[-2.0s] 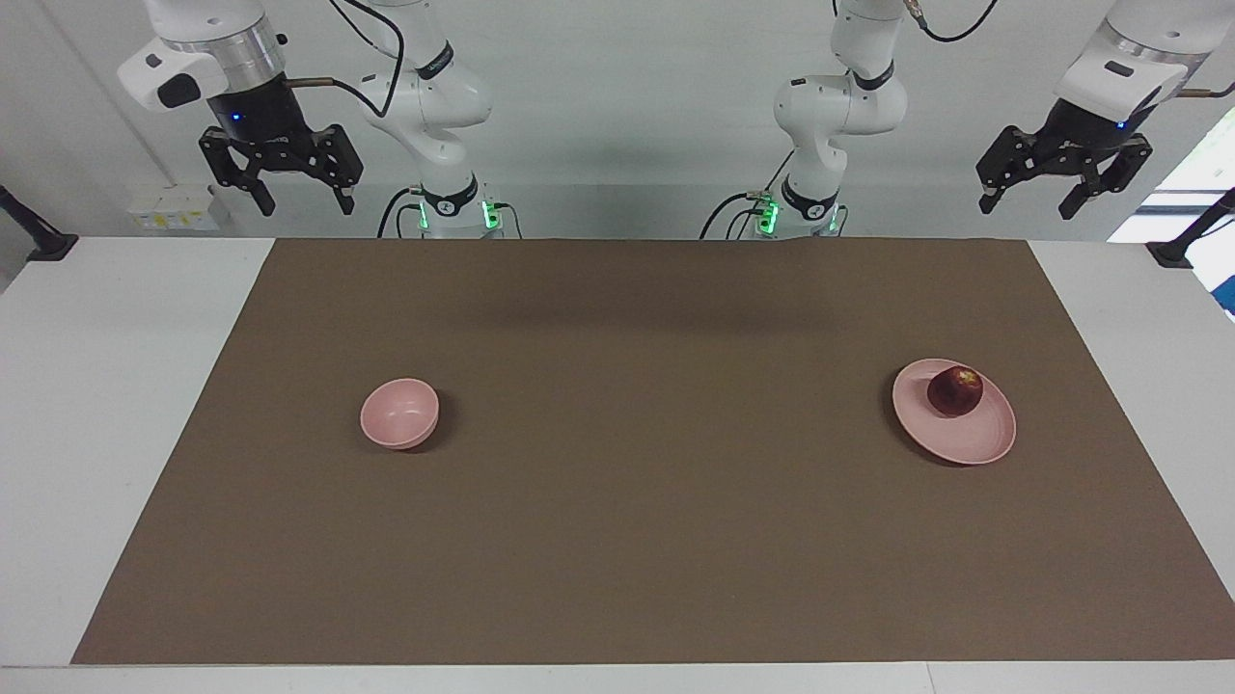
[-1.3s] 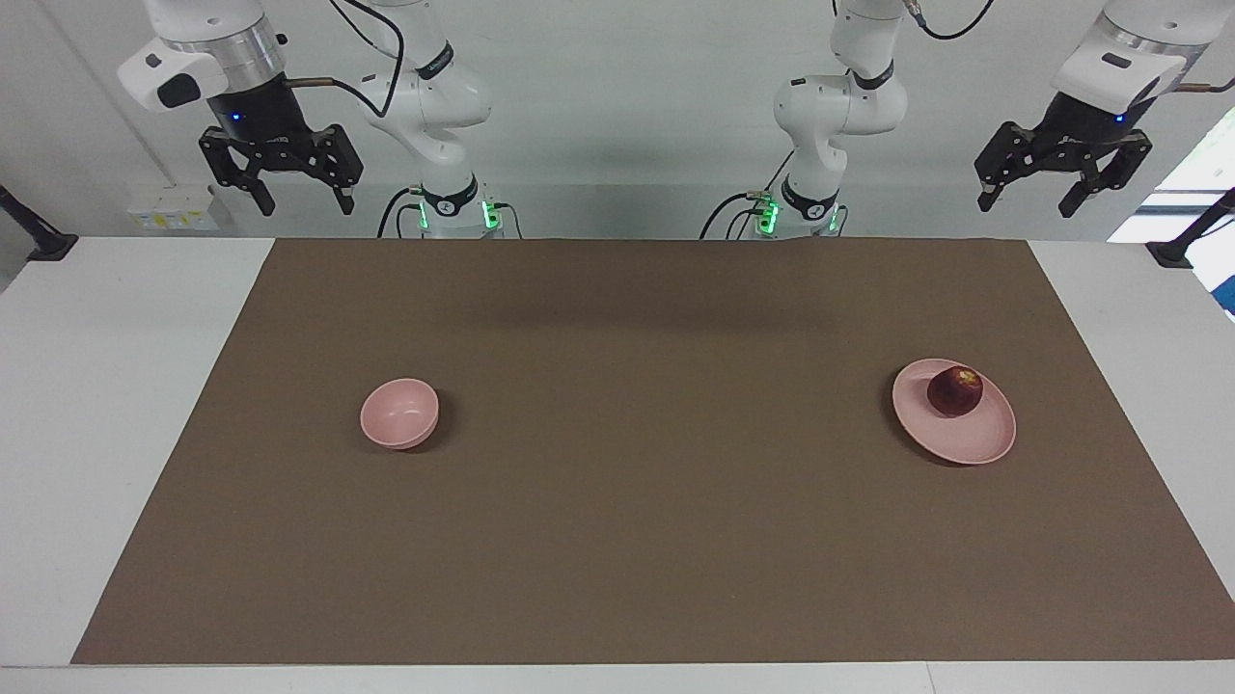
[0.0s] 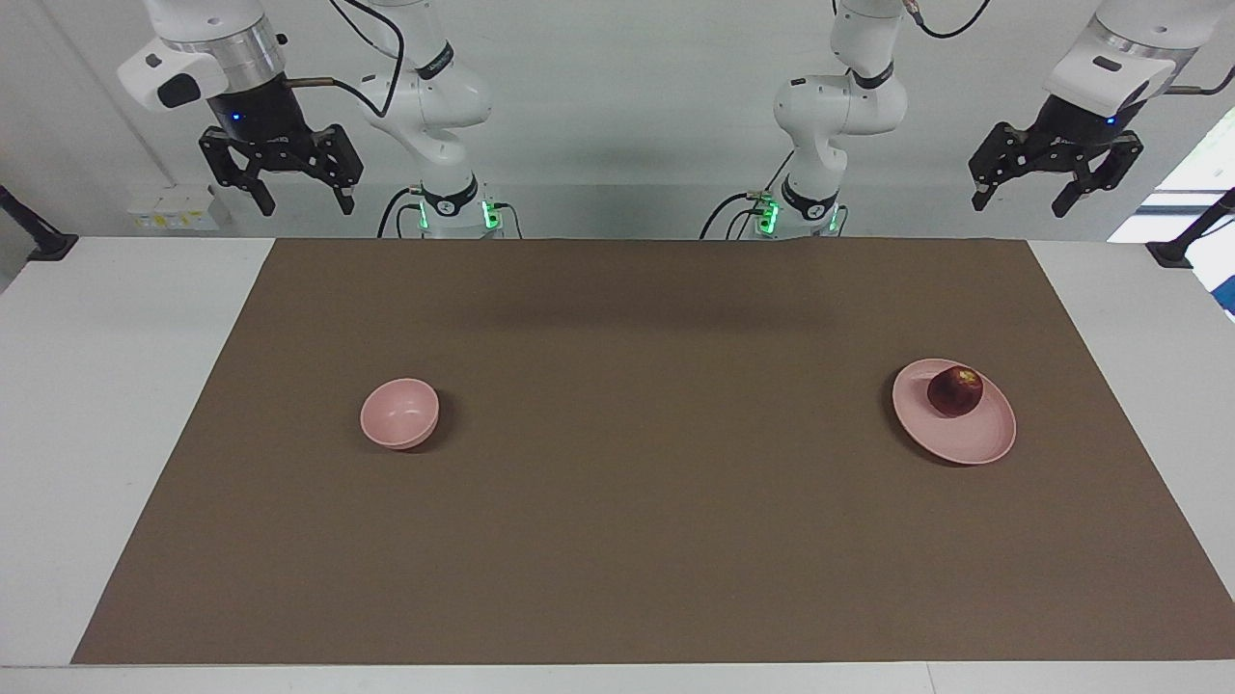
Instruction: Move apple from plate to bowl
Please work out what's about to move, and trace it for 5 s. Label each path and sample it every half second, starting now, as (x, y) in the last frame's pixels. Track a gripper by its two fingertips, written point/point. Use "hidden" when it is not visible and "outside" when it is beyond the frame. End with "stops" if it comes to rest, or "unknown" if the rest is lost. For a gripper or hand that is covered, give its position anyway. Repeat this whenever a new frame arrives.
dark red apple: (955, 391) (955, 391) (955, 391) (955, 391) (955, 391) (955, 391) (956, 391) (952, 387) (937, 377) (828, 361) (742, 344)
robot's left gripper: (981, 206)/(1055, 211) (967, 269)/(1036, 273) (981, 333)/(1045, 336) (961, 367)/(1019, 369) (941, 383)/(995, 385) (942, 388)/(995, 389) (938, 388)/(984, 389) (941, 389)/(980, 390) (923, 372)/(964, 376) (815, 351)/(851, 361) (737, 332)/(766, 346)
robot's right gripper: (273, 210)/(346, 209) (273, 210)/(346, 209) (273, 210)/(346, 209) (272, 210)/(346, 209) (272, 210)/(346, 209) (272, 210)/(346, 209) (272, 210)/(346, 209) (272, 210)/(346, 209) (273, 208)/(346, 208) (297, 205)/(366, 201) (382, 214)/(432, 220)

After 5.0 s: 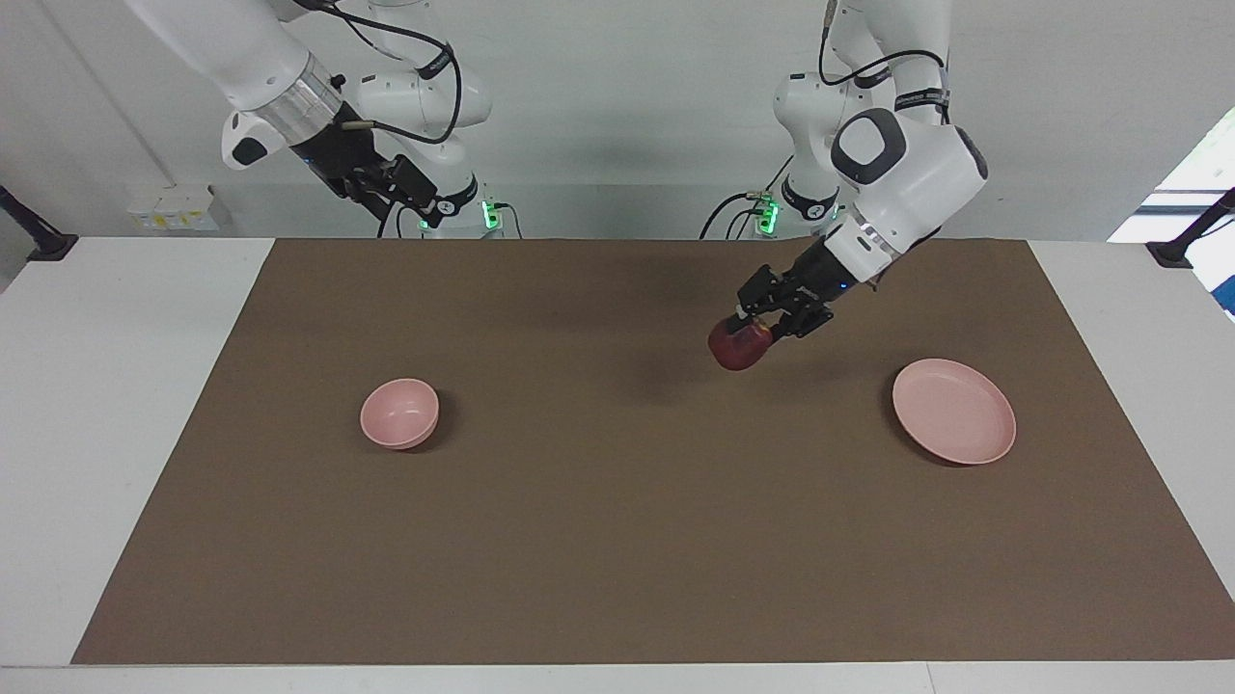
dark red apple: (739, 343) (654, 315) (608, 296) (596, 288) (587, 280) (587, 278) (587, 278) (587, 278) (586, 278) (581, 279) (551, 292)
robot's left gripper: (733, 331)/(762, 345) (643, 303)/(670, 321) (593, 274)/(621, 295) (588, 268)/(616, 291) (576, 262)/(604, 285) (573, 260)/(602, 284) (572, 259)/(601, 283) (572, 259)/(601, 283) (571, 255)/(605, 283) (574, 253)/(613, 286) (642, 296)/(688, 321)
robot's right gripper: (385, 215)/(435, 221) (443, 213)/(473, 235) (502, 251)/(524, 285) (529, 260)/(552, 296) (547, 263)/(568, 301) (566, 267)/(588, 304) (575, 267)/(598, 304) (579, 271)/(598, 301) (579, 271)/(598, 301) (575, 272)/(594, 302) (548, 284)/(569, 310)

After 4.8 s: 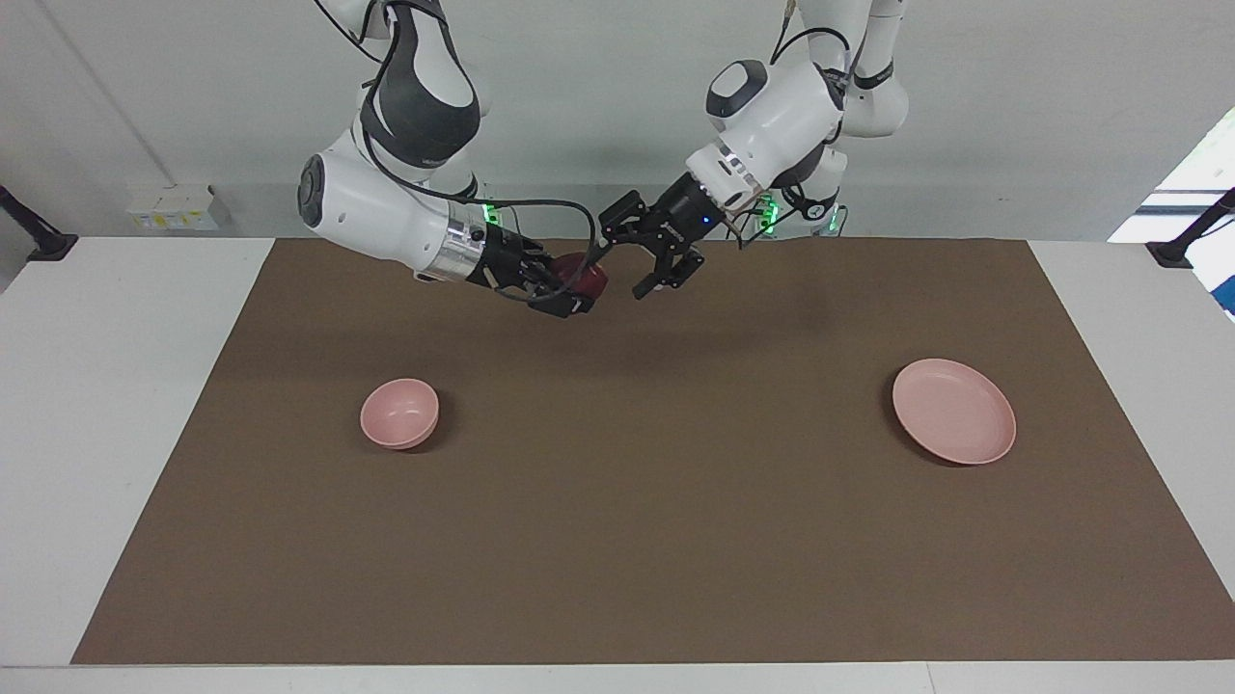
dark red apple: (575, 281) (513, 310) (460, 343) (417, 382) (394, 405) (394, 411) stops
robot's left gripper: (594, 264)/(637, 296) (707, 327)/(758, 344) (753, 339)/(811, 353) (814, 328)/(878, 338) (935, 236)/(1009, 244) (952, 209)/(1029, 220) (945, 185)/(1020, 196) (989, 189)/(1064, 192) stops
robot's right gripper: (570, 276)/(589, 305) (503, 302)/(532, 321) (428, 355)/(471, 361) (387, 399)/(433, 399) (377, 410)/(422, 408) (375, 414)/(419, 413) (378, 416)/(422, 415) stops

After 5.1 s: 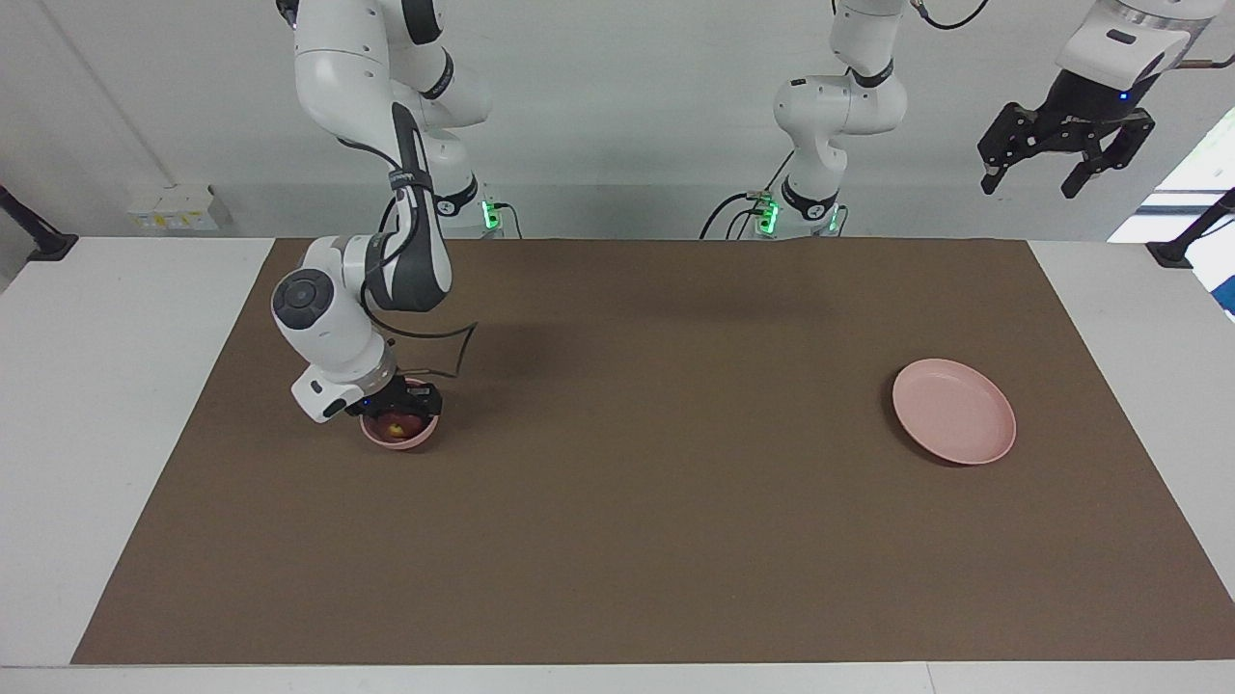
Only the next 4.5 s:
robot's right gripper: (385, 420)/(428, 420) (382, 420)/(430, 420) (377, 420)/(430, 419) (361, 389)/(419, 388) (328, 328)/(392, 326) (299, 254)/(368, 252) (274, 215)/(347, 213) (262, 214)/(335, 212) stops

